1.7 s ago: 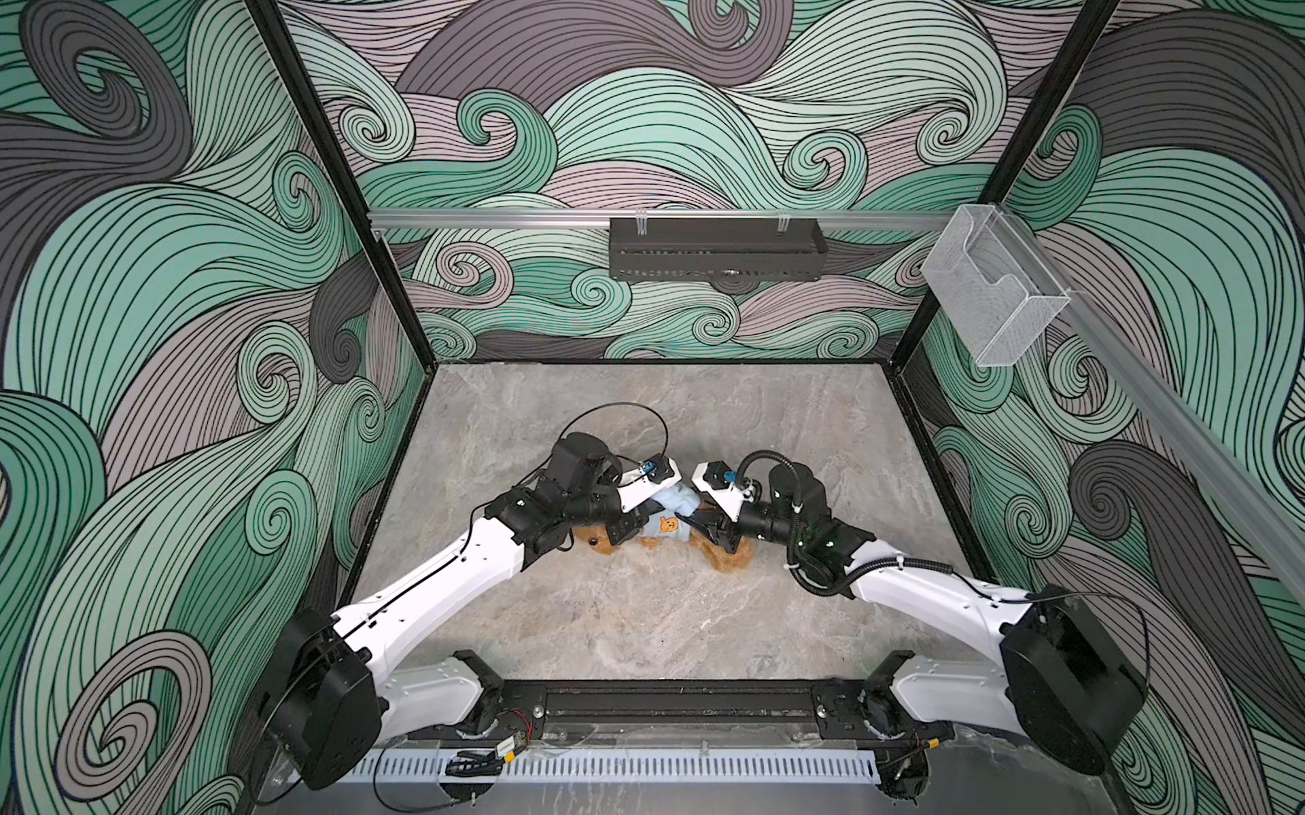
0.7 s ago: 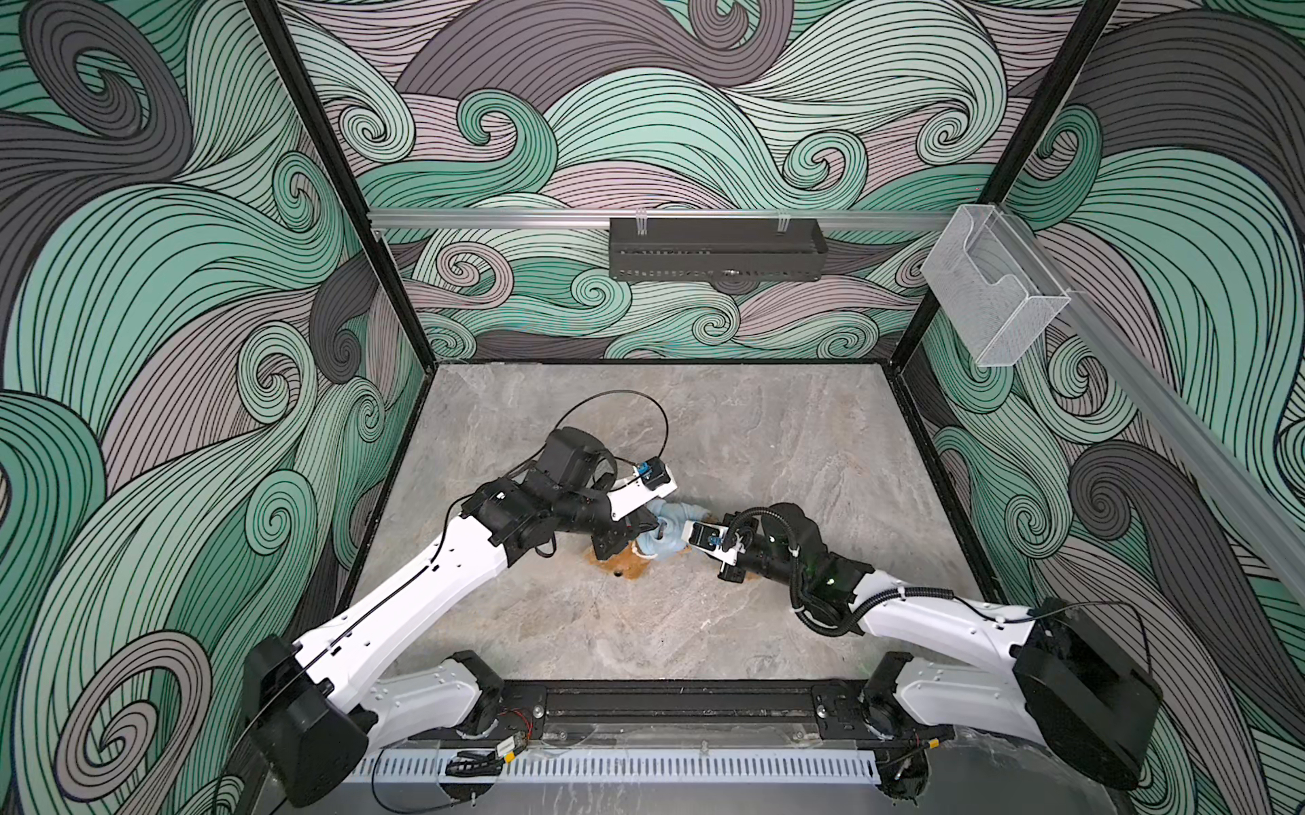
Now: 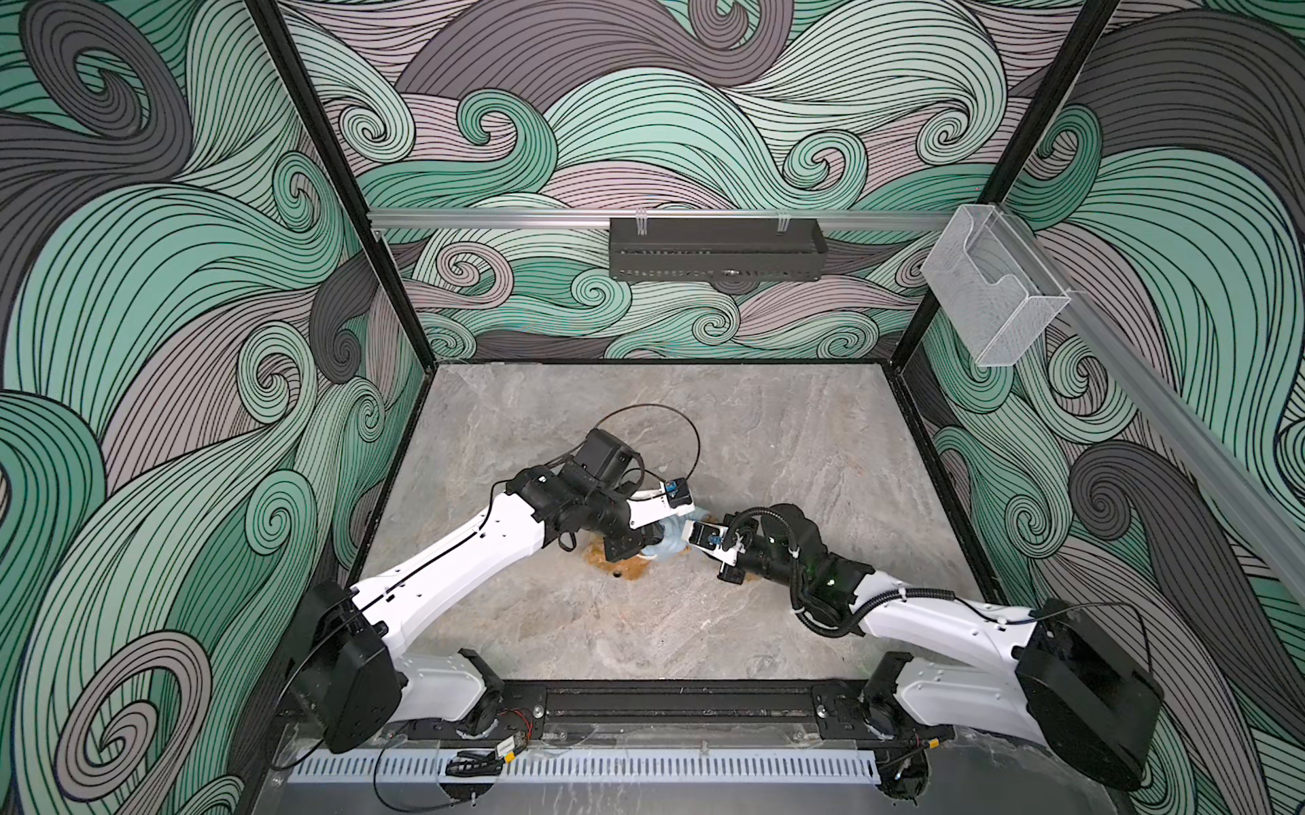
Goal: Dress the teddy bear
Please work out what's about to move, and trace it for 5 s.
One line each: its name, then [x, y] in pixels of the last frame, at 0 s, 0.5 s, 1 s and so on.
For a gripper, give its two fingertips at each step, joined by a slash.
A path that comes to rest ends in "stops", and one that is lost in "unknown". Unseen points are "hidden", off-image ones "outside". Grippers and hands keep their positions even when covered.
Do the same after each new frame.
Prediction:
robot's left gripper: [662, 533]/[663, 542] [676, 529]/[677, 545] [678, 522]/[681, 537] [674, 523]/[676, 541] [676, 515]/[678, 537] [671, 513]/[672, 515] [659, 498]/[660, 500] [659, 517]/[660, 518] [662, 522]/[662, 524] [659, 523]/[660, 525] [653, 516]/[658, 529]
robot's right gripper: [686, 535]/[688, 530] [683, 535]/[686, 526] [683, 531]/[687, 523] [686, 525]/[690, 517] [686, 513]/[691, 507] [686, 495]/[690, 491] [696, 500]/[701, 495] [691, 526]/[706, 504] [684, 529]/[699, 493] [677, 522]/[681, 511] [681, 516]/[682, 514]

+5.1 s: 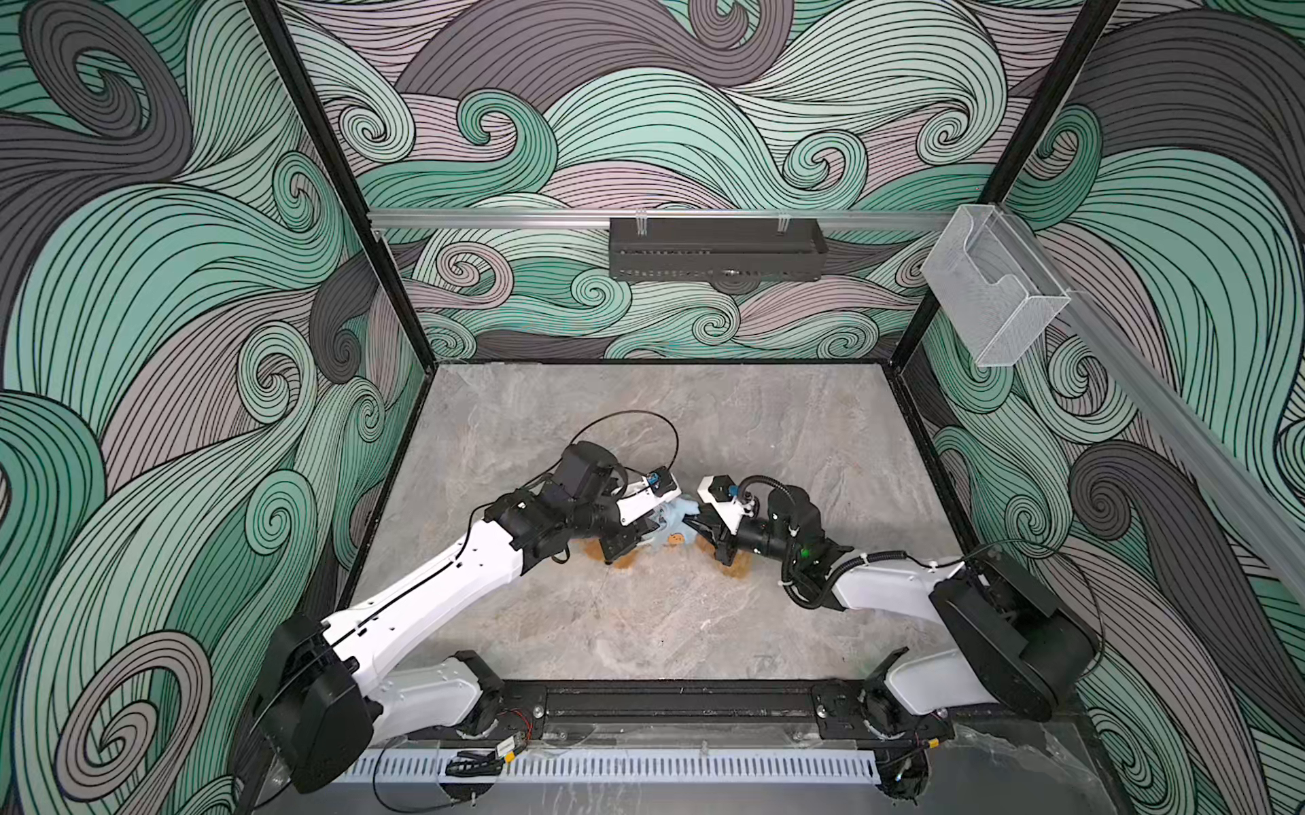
robot's left gripper: [652, 514]/[658, 527] [663, 516]/[664, 519] [669, 509]/[672, 517] [668, 518]/[671, 531] [672, 512]/[679, 530] [669, 507]/[670, 508] [657, 490]/[658, 491] [641, 485]/[642, 486] [651, 487]/[660, 499] [678, 499]/[680, 502] [668, 508]/[670, 515]

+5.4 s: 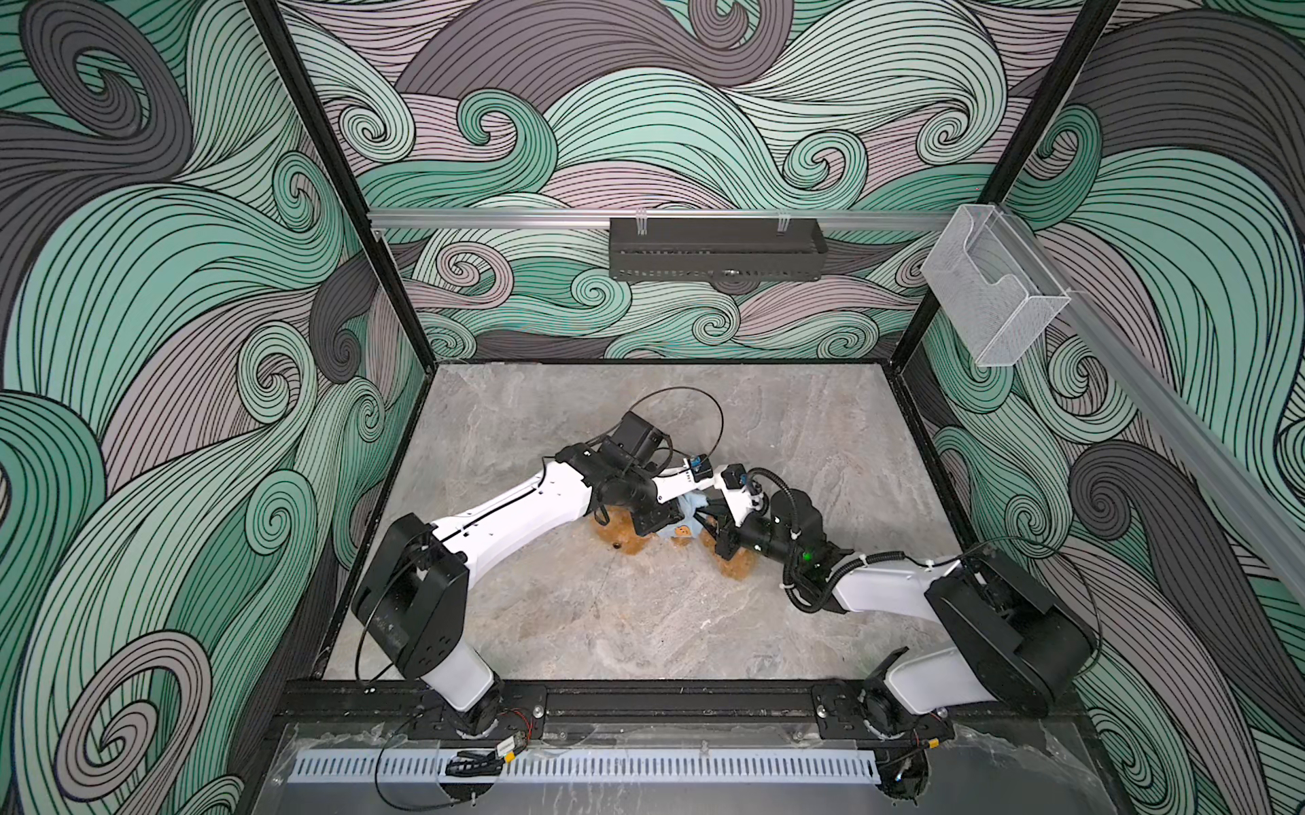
robot's left gripper: [678, 509]/[683, 523] [684, 507]/[689, 517] [669, 489]/[670, 490] [661, 485]/[662, 486] [661, 493]/[662, 494] [664, 505]/[665, 506] [653, 504]/[654, 504] [661, 509]/[666, 518] [657, 506]/[663, 518] [661, 504]/[664, 517] [667, 499]/[669, 511]

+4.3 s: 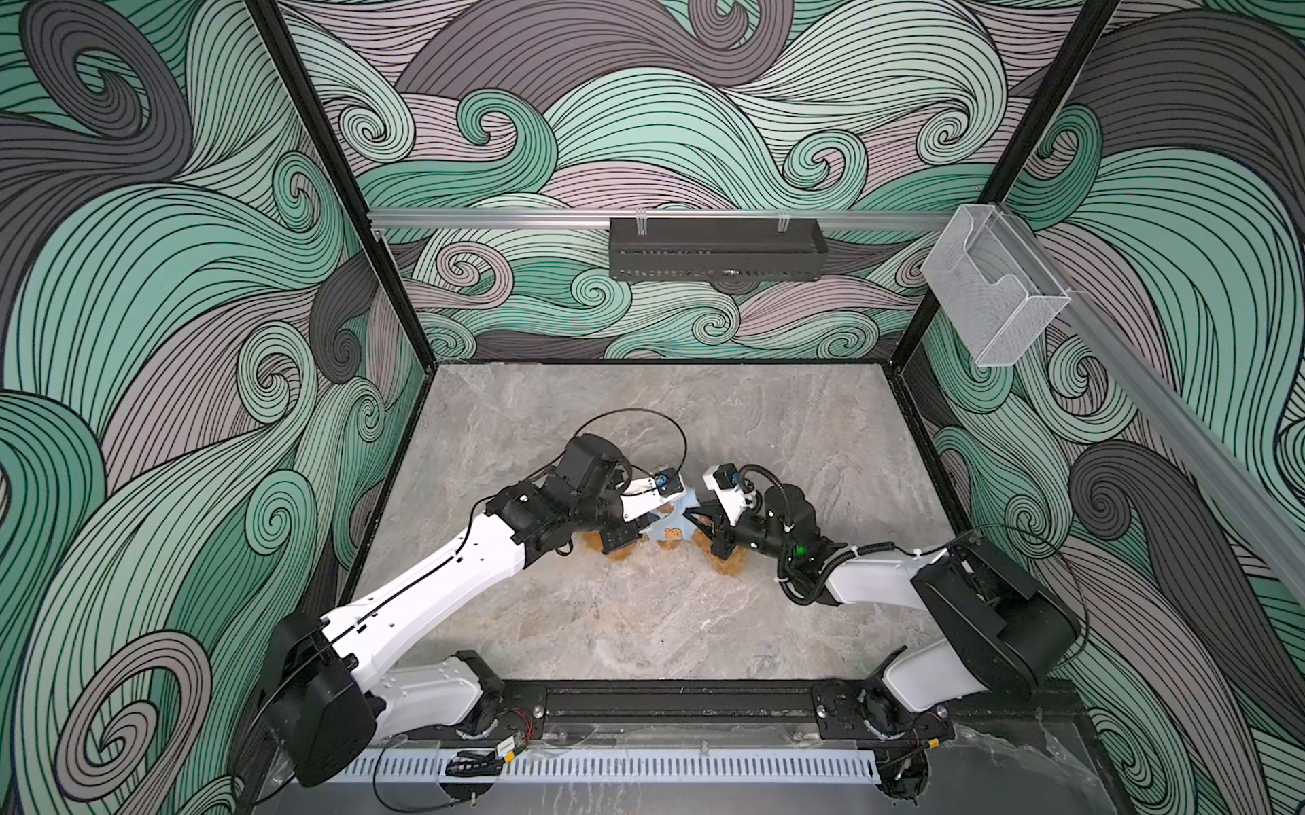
robot's left gripper: [653, 505]/[658, 519] [668, 498]/[669, 510] [668, 498]/[670, 512] [671, 510]/[671, 527] [675, 520]/[676, 521] [648, 484]/[649, 485] [649, 485]/[651, 485] [652, 488]/[659, 500] [679, 505]/[682, 513] [681, 498]/[685, 511] [679, 494]/[682, 504]

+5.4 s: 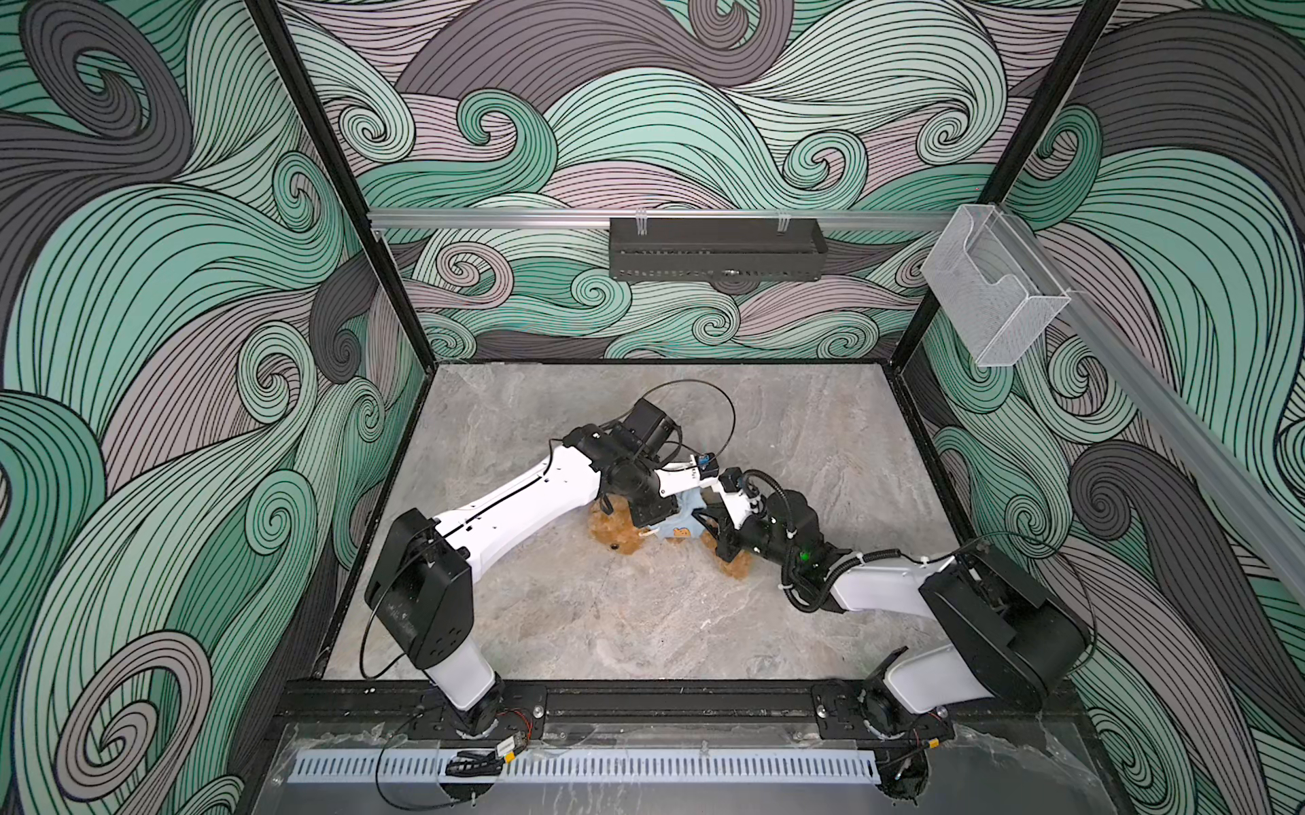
robot's left gripper: [670, 502]/[674, 516] [668, 513]/[672, 524] [654, 487]/[655, 488] [657, 490]/[658, 490] [660, 493]/[661, 493] [665, 495]/[666, 496] [668, 497]/[669, 498] [656, 491]/[657, 491] [664, 487]/[665, 487] stops
robot's right gripper: [694, 510]/[695, 509] [695, 512]/[696, 511] [704, 502]/[705, 501] [696, 505]/[709, 496] [680, 506]/[709, 472] [655, 518]/[676, 485] [653, 511]/[666, 492] [656, 515]/[669, 499] [657, 511]/[679, 485] stops

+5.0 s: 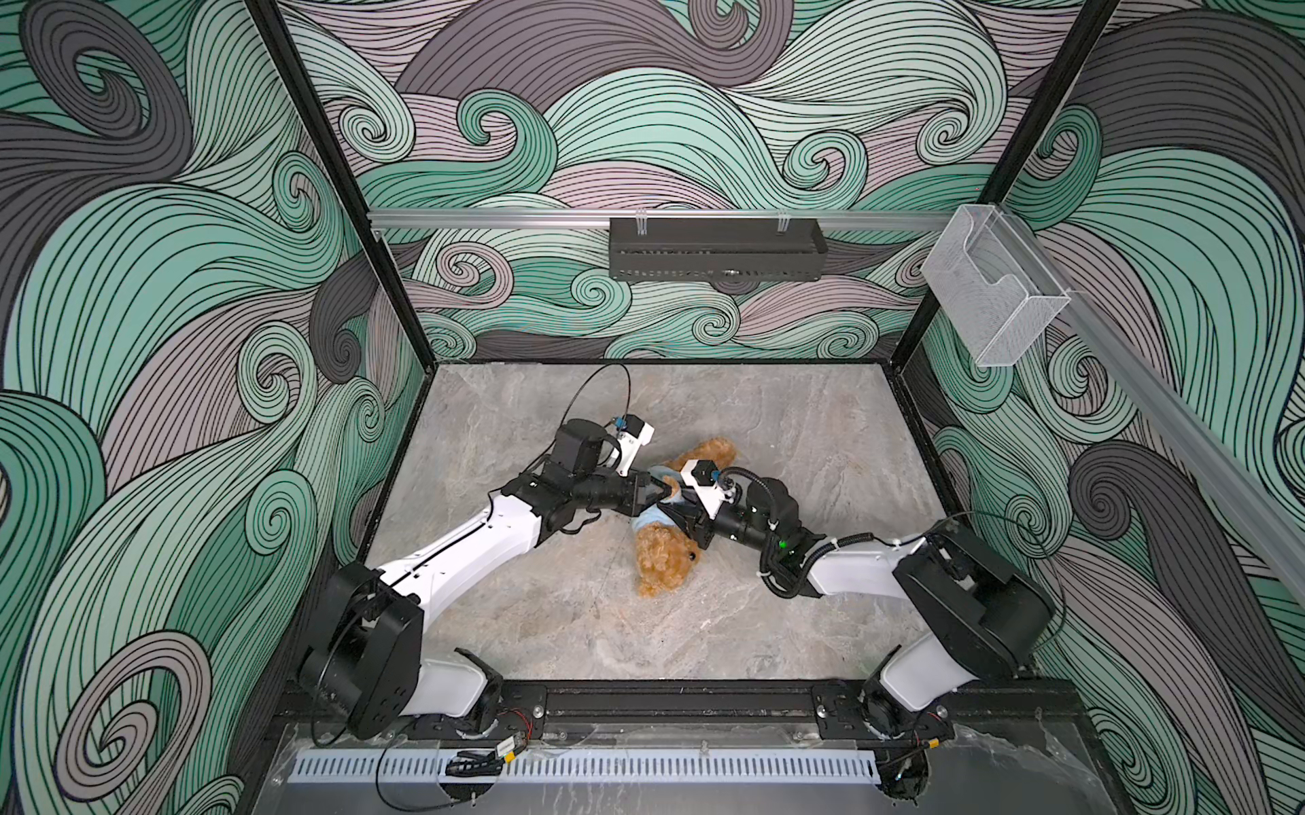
brown teddy bear: [673, 518] [669, 522] [670, 518] [672, 515] [679, 511] [684, 508] [686, 506] [678, 501] [672, 503] [724, 544] [724, 544]
light blue toy hoodie: [663, 505] [659, 509] [662, 505] [665, 501] [674, 497] [683, 492] [689, 488] [684, 482] [679, 484] [729, 522] [726, 522]
robot's left gripper: [669, 491]/[670, 491] [662, 495]/[663, 495] [653, 493]/[654, 493] [658, 491]/[659, 491] [678, 479]/[678, 480] [680, 484]/[681, 485] [678, 487]/[678, 488] [665, 480]/[666, 480] [692, 497]/[694, 501] [681, 503]/[713, 534] [671, 538]/[713, 558]
robot's right gripper: [659, 503]/[669, 488] [657, 513]/[668, 500] [663, 517]/[679, 501] [673, 519]/[698, 494] [721, 474]/[741, 461] [689, 487]/[697, 481] [714, 475]/[715, 475] [726, 478]/[735, 477] [762, 463]/[782, 462] [741, 477]/[759, 473] [736, 488]/[755, 484]

